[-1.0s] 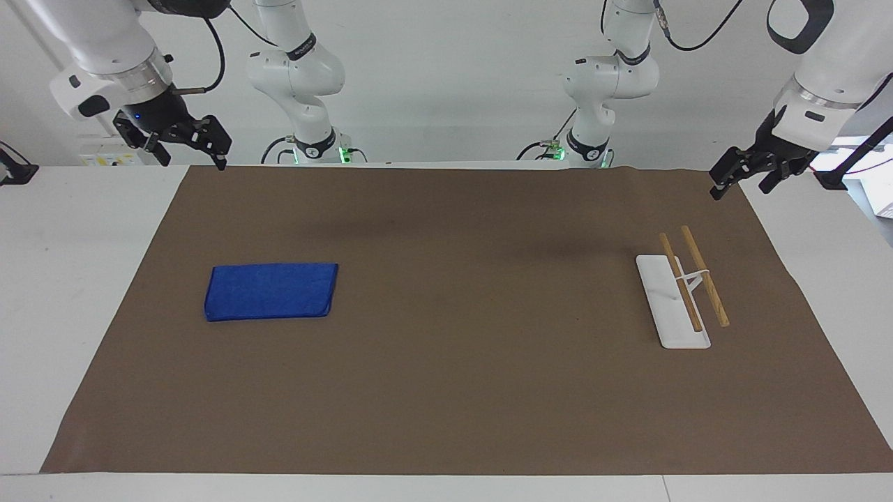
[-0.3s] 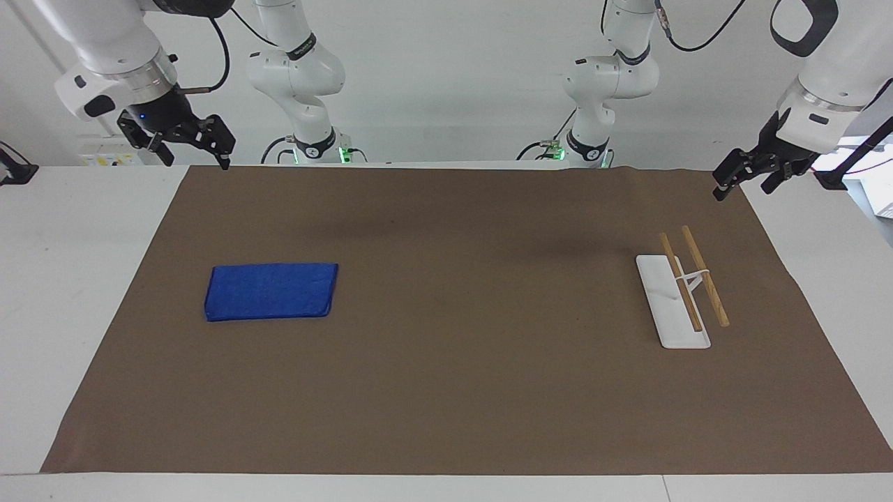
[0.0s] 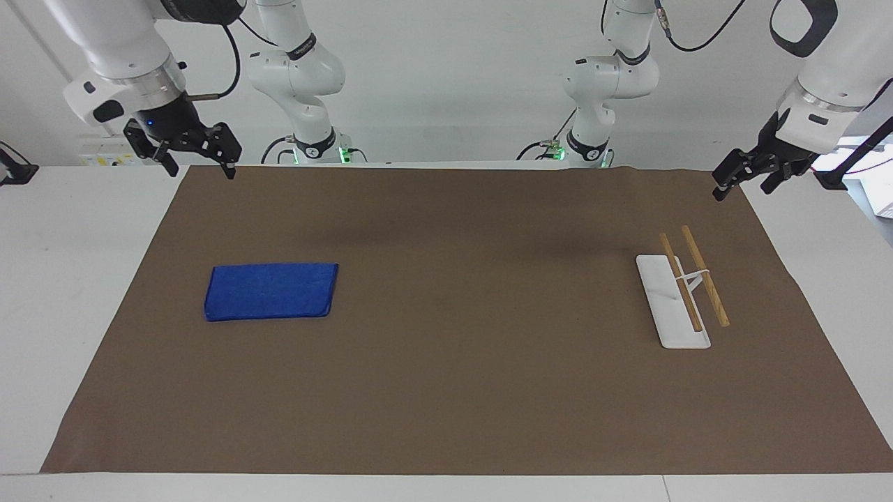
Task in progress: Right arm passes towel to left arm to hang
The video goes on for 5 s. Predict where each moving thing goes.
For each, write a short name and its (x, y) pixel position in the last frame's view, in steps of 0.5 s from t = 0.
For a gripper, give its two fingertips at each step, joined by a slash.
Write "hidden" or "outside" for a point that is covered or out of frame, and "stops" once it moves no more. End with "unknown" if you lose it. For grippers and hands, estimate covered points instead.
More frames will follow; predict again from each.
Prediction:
blue towel: (271, 291) (271, 291) (271, 291) (271, 291) (272, 291) (286, 290) (350, 268) (437, 250) (495, 245) (514, 238) (515, 236)
robot's left gripper: (721, 196)/(766, 190) (721, 196)/(766, 190) (721, 197)/(765, 190) (720, 197)/(764, 190) (719, 197)/(762, 190) (726, 196)/(768, 188) (727, 196)/(769, 187) (715, 221)/(749, 206) (630, 254)/(649, 228) (568, 273)/(584, 246) (550, 263)/(558, 251)
robot's right gripper: (178, 174)/(230, 177) (234, 261)/(278, 261) (250, 279)/(285, 277) (253, 280)/(283, 278) (266, 281)/(272, 280) (268, 271)/(273, 270) (342, 251)/(346, 250) (436, 228)/(439, 230) (492, 227)/(494, 229) (513, 217)/(515, 220) (514, 217)/(516, 220)

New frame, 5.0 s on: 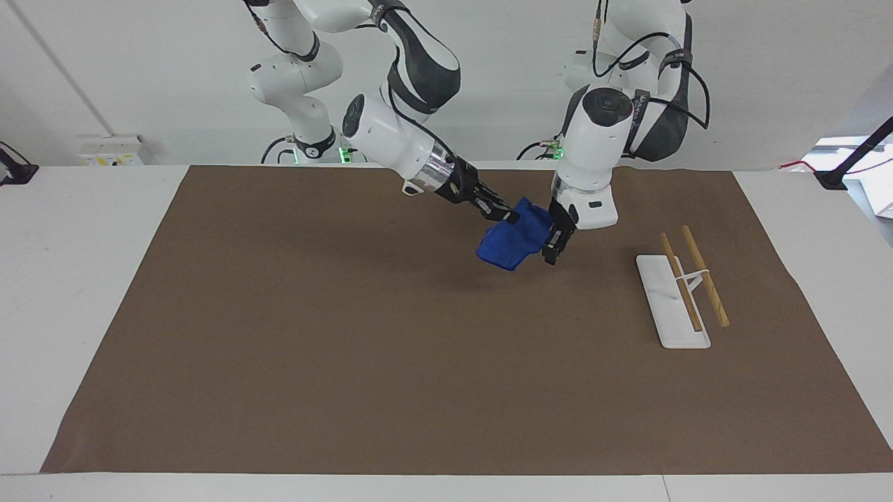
blue towel: (515, 236) (515, 235) (530, 266) (610, 284) (697, 289) (704, 286) (706, 286) (709, 286) (711, 287) (694, 297) (694, 297)
robot's left gripper: (551, 264)/(559, 250) (552, 257)/(553, 256) (560, 254)/(561, 253) (647, 254)/(648, 254) (782, 276)/(782, 275) (784, 279)/(784, 279) (799, 284)/(799, 283) (804, 287)/(805, 286) (811, 286)/(811, 286) (774, 296)/(779, 283) (733, 253)/(757, 229)
robot's right gripper: (514, 217)/(516, 220) (514, 217)/(515, 220) (493, 218)/(509, 229) (360, 254)/(401, 257) (210, 223)/(260, 223) (175, 162)/(229, 165) (164, 158)/(217, 163) (168, 172)/(219, 176) (167, 166)/(220, 169) (159, 166)/(212, 168) (157, 165)/(210, 168)

